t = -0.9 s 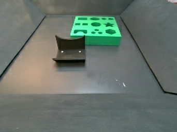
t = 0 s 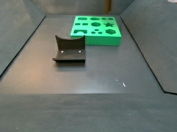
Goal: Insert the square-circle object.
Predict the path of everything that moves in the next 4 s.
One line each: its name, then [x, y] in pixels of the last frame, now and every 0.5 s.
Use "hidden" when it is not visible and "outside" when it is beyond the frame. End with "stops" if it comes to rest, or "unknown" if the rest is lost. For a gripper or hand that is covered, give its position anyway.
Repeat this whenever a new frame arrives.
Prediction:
brown two-pronged square-circle peg: [108, 6] [110, 7] [111, 8] [110, 8] stops

